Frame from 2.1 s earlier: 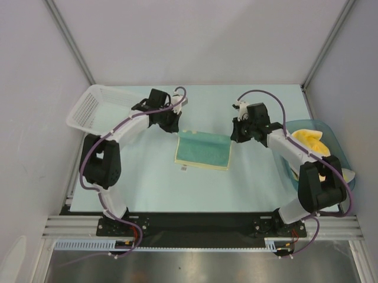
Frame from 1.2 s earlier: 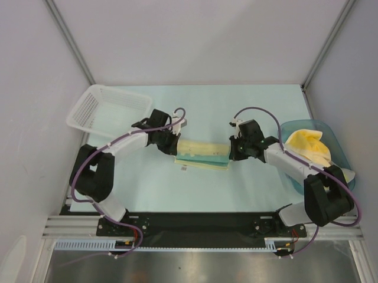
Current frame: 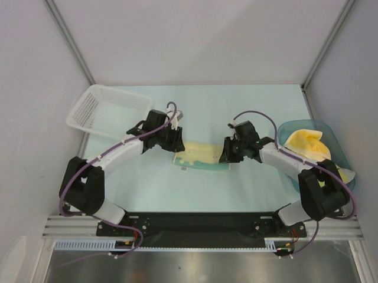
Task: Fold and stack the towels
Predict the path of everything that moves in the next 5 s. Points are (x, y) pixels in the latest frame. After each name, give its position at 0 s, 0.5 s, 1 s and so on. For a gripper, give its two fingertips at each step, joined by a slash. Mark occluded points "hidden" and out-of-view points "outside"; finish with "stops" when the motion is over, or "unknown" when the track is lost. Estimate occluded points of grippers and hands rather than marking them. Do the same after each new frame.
green and pale yellow towel: (202, 156) (202, 156) (203, 157) (203, 157) (202, 157) (197, 155) (186, 149) (167, 134) (142, 115) (130, 113) (111, 117)
robot's left gripper: (179, 148)/(184, 149) (172, 149)/(180, 150) (174, 151)/(183, 152) (175, 152)/(184, 153) (181, 154)/(181, 154) (174, 150)/(174, 150) (165, 142)/(165, 142) (149, 120)/(149, 120) (120, 102)/(120, 102) (100, 104)/(100, 104) (94, 110)/(98, 111)
robot's right gripper: (220, 161)/(222, 161) (221, 165)/(224, 166) (228, 164)/(230, 164) (230, 164)/(232, 165) (228, 163)/(232, 163) (224, 154)/(240, 157) (224, 154)/(240, 157) (225, 153)/(241, 156) (225, 152)/(241, 155) (224, 148)/(239, 151) (223, 148)/(238, 151)

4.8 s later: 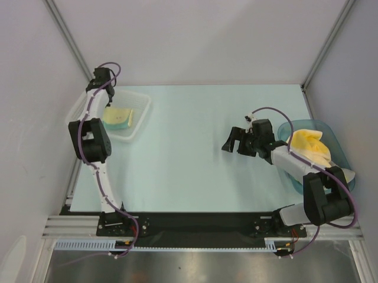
green and pale yellow towel: (114, 117) (108, 116) (108, 116) (108, 116) (109, 118) (111, 120) (114, 123) (116, 126) stops
robot's left gripper: (95, 108)/(95, 108) (83, 100)/(98, 100) (123, 105)/(128, 105) (122, 114)/(122, 114) (130, 126)/(130, 126) (129, 128)/(131, 128) (130, 124)/(134, 123) (134, 128)/(136, 128) (132, 104)/(143, 102) (165, 115)/(184, 117) (165, 116)/(184, 118)
robot's right gripper: (223, 148)/(238, 151) (221, 149)/(237, 152) (222, 144)/(238, 146) (224, 145)/(240, 147) (225, 145)/(241, 148) (222, 146)/(237, 148) (184, 138)/(195, 140) (183, 142)/(190, 143) (210, 125)/(221, 128) (295, 130)/(308, 143) (305, 151)/(309, 155)

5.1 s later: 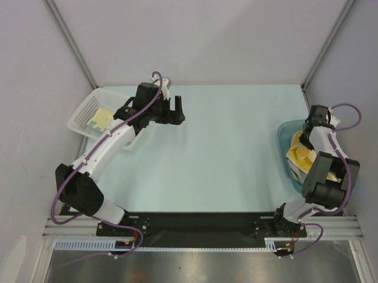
yellow chick towel: (309, 156) (275, 93) (248, 111) (232, 134) (217, 156) (217, 156) (218, 156) (224, 157) (227, 157) stops
robot's left gripper: (165, 116)/(184, 118) (163, 109)/(182, 111) (156, 127)/(173, 128) (177, 133)/(190, 134) (173, 142)/(185, 142) (169, 141)/(182, 141) (169, 143)/(183, 143) (181, 159)/(193, 159) (193, 171)/(203, 171) (199, 167)/(207, 167) (204, 167)/(204, 167)
robot's right gripper: (307, 146)/(309, 147) (272, 86)/(273, 86) (222, 161)/(229, 161) (229, 128)/(238, 129) (206, 131)/(213, 128) (197, 144)/(202, 141) (203, 148)/(203, 148) (226, 144)/(226, 144) stops

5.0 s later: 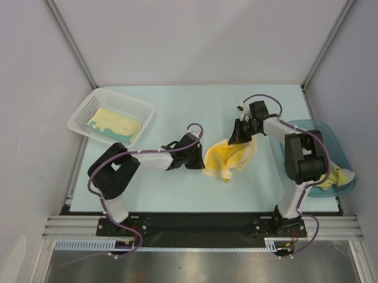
yellow chick towel: (229, 156) (226, 149) (222, 139) (221, 152) (215, 145) (211, 138) (211, 147) (211, 152) stops
robot's left gripper: (204, 167)/(204, 167) (197, 146)/(197, 146) (183, 121)/(183, 121) (185, 111)/(185, 111) (194, 94)/(194, 94) (195, 89)/(195, 89) (192, 118)/(192, 118) (191, 143)/(191, 143) (190, 151)/(190, 151) (189, 159)/(194, 165) (176, 165)/(186, 167)
robot's right gripper: (229, 143)/(229, 143) (230, 125)/(230, 125) (243, 115)/(243, 115) (251, 111)/(251, 111) (240, 100)/(240, 100) (233, 97)/(233, 97) (235, 123)/(235, 123) (235, 143)/(235, 143) (235, 152)/(236, 152) (234, 157)/(239, 157) (237, 163)/(241, 165)

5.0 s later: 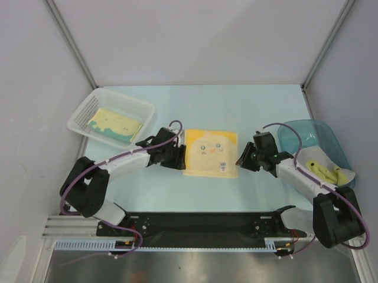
robot's left gripper: (175, 166)/(185, 168) (179, 169)/(188, 170) (180, 170)/(187, 170) (181, 171)/(186, 170) (183, 169)/(184, 169) stops
robot's right gripper: (236, 163)/(241, 165) (233, 173)/(237, 175) (235, 173)/(236, 174) (235, 172)/(235, 173) (235, 173)/(235, 173) (235, 171)/(235, 171) (235, 171)/(235, 171) (235, 170)/(235, 170) (235, 170)/(235, 170) (233, 170)/(235, 170) (232, 173)/(234, 174)

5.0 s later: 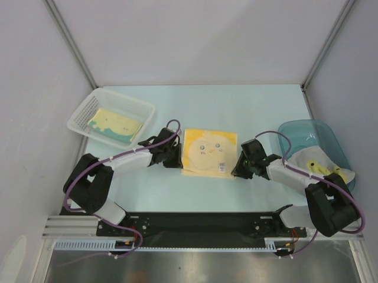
robot's left gripper: (182, 167)/(182, 167) (182, 167)/(182, 167) (183, 167)/(183, 167) (186, 163)/(186, 163) (183, 176)/(183, 176) (182, 175)/(182, 175) (179, 174)/(179, 174) (177, 176)/(178, 176) (183, 142)/(188, 142) (189, 135)/(192, 136) (189, 134)/(192, 135)
robot's right gripper: (232, 173)/(234, 174) (231, 173)/(234, 175) (233, 173)/(233, 173) (237, 164)/(237, 164) (239, 175)/(239, 175) (237, 178)/(237, 178) (234, 176)/(234, 176) (232, 178)/(233, 178) (232, 155)/(234, 156) (231, 145)/(233, 145) (232, 143)/(235, 144)

